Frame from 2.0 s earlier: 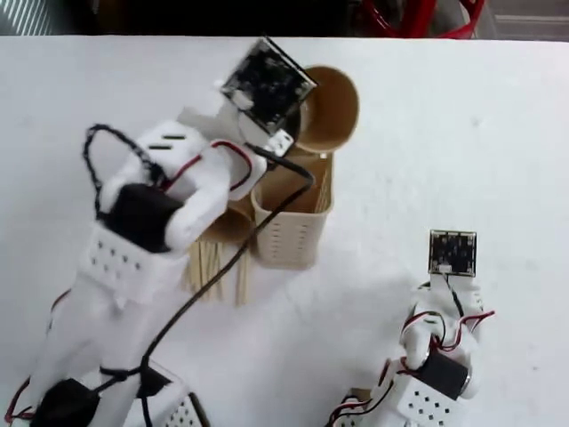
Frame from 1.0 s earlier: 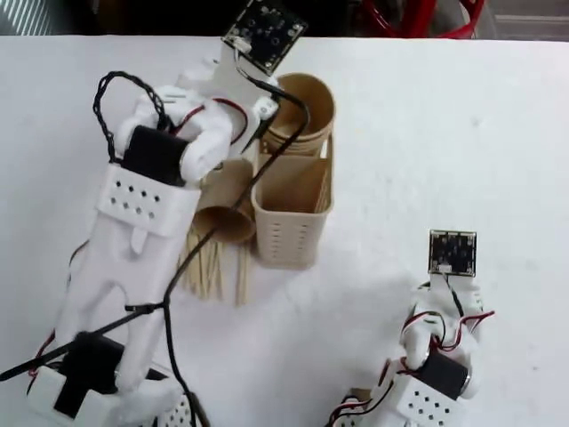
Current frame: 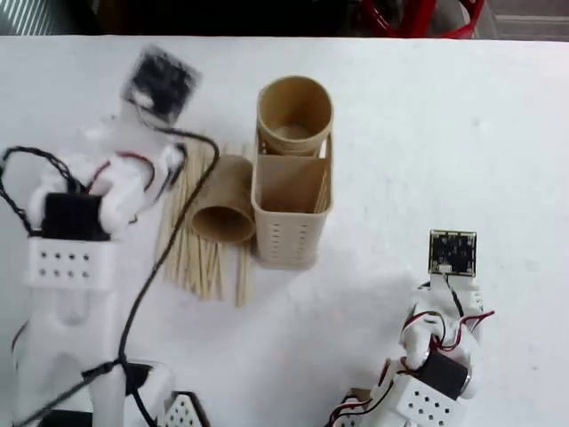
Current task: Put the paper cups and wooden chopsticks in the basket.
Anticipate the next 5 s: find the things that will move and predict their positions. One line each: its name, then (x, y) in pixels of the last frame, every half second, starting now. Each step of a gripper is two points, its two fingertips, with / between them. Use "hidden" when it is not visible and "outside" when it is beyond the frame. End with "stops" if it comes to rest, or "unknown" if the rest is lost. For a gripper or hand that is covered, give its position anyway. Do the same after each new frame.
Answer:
brown paper cup: (225, 199) (225, 199) (225, 199) (223, 197) (189, 173) (218, 157) (265, 143) (294, 132) (295, 123) (296, 115) (296, 111)
left gripper: (167, 157)/(185, 169) (200, 212)/(219, 229) (203, 204)/(223, 222) (206, 205)/(216, 216) (171, 182)/(180, 191) (197, 158)/(207, 167) (242, 135)/(252, 144) (268, 119)/(278, 128) (268, 113)/(278, 122) stops

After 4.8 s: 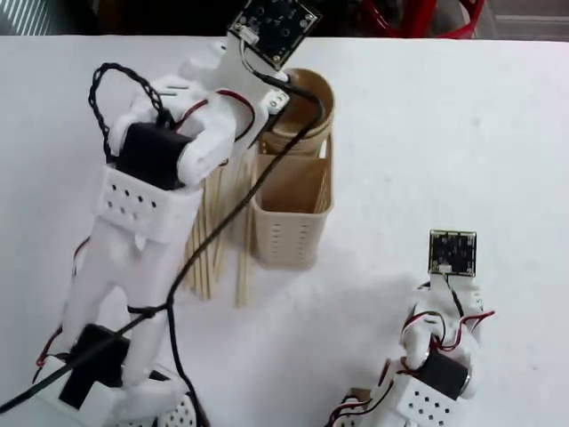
left gripper: (267, 103)/(278, 112) (266, 118)/(283, 128) (216, 102)/(239, 111) (171, 170)/(192, 173) (179, 194)/(200, 199) (184, 203)/(204, 208) (191, 208)/(208, 213) (191, 204)/(209, 210) (189, 198)/(208, 203) (188, 198)/(208, 204) (190, 209)/(207, 214)

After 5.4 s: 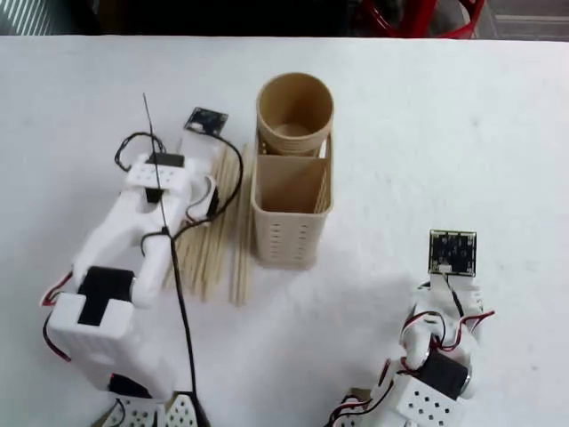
wooden chopstick: (196, 217) (194, 217) (194, 217) (194, 216) (194, 215) (195, 188) (197, 143) (198, 98) (251, 61) (298, 75) (298, 91)
wooden chopstick: (191, 216) (190, 216) (190, 216) (190, 215) (190, 214) (191, 188) (193, 144) (195, 101) (247, 62) (294, 77) (295, 92)
left gripper: (189, 209)/(201, 213) (188, 206)/(198, 209) (188, 208)/(203, 213) (189, 206)/(201, 209) (189, 205)/(199, 208) (189, 186)/(198, 188) (189, 154)/(198, 157) (189, 123)/(199, 125) (246, 50)/(260, 54) (292, 71)/(307, 77) (293, 87)/(309, 93)

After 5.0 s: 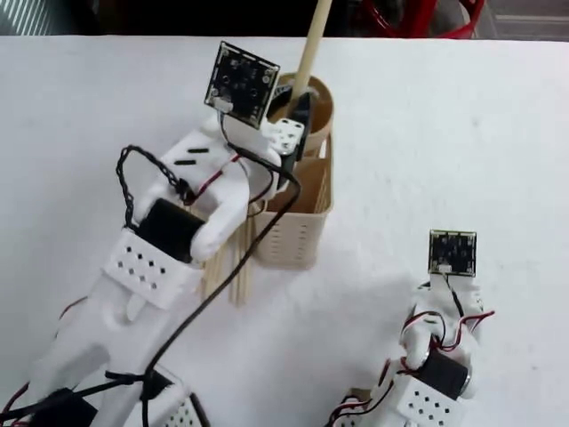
wooden chopstick: (298, 91) (269, 178) stops
wooden chopstick: (295, 92) (300, 201) (308, 179) stops
wooden chopstick: hidden (158, 205) (158, 205) (158, 205) (158, 205) (159, 207) (151, 211) (130, 225) (116, 242) stops
wooden chopstick: hidden (165, 212) (165, 212) (165, 212) (165, 212) (167, 212) (160, 213) (143, 222) (135, 228) stops
left gripper: (293, 87)/(309, 93) (294, 93)/(317, 104) (124, 82)/(142, 84) (139, 166)/(160, 171) (151, 208)/(172, 215) (156, 211)/(171, 218) (147, 214)/(158, 220) (125, 232)/(140, 240) (111, 235)/(136, 246) (113, 219)/(146, 229) (121, 213)/(152, 223)

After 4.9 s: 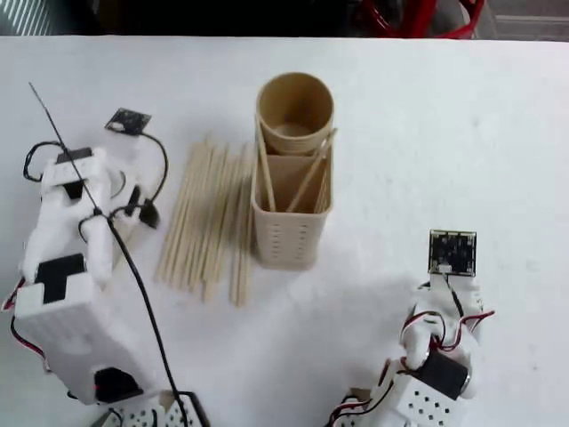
wooden chopstick: (116, 240) (114, 245) (113, 249) (112, 253) (133, 217) (138, 213) (141, 212) (124, 183) (152, 153) (219, 133) (286, 113)
wooden chopstick: (132, 229) (133, 230) (134, 231) (135, 231) (154, 226) (154, 226) (155, 226) (154, 227) hidden hidden hidden
left gripper: (120, 214)/(153, 225) (123, 206)/(151, 215) (125, 197)/(148, 205) (127, 194)/(147, 201) (128, 210)/(142, 216) (132, 216)/(146, 224) (135, 217)/(146, 226) (118, 187)/(128, 192) (146, 155)/(157, 159) (212, 136)/(223, 141) (278, 117)/(288, 123)

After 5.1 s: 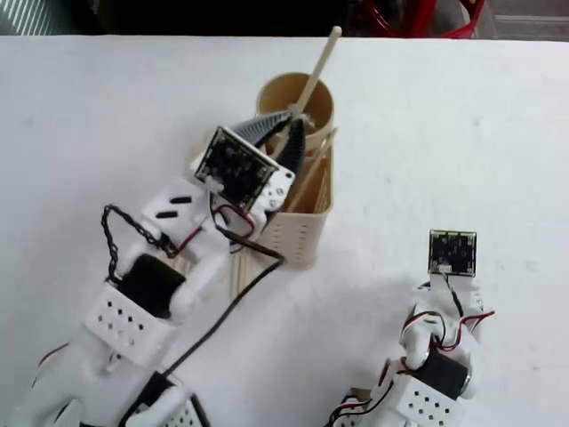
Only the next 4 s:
wooden chopstick: (300, 109) (307, 175) stops
wooden chopstick: hidden hidden (153, 228) (153, 228) (153, 228) (153, 227) (154, 223) (133, 203) (159, 142)
left gripper: (292, 113)/(301, 119) (254, 120)/(275, 132) (136, 169)/(159, 173) (147, 194)/(171, 200) (147, 210)/(169, 218) (140, 216)/(158, 224) (148, 220)/(157, 226) (131, 197)/(140, 201) (156, 105)/(167, 109)
right gripper: (442, 294)/(453, 294) (442, 294)/(453, 294) (439, 293)/(450, 294) (424, 292)/(435, 292) stops

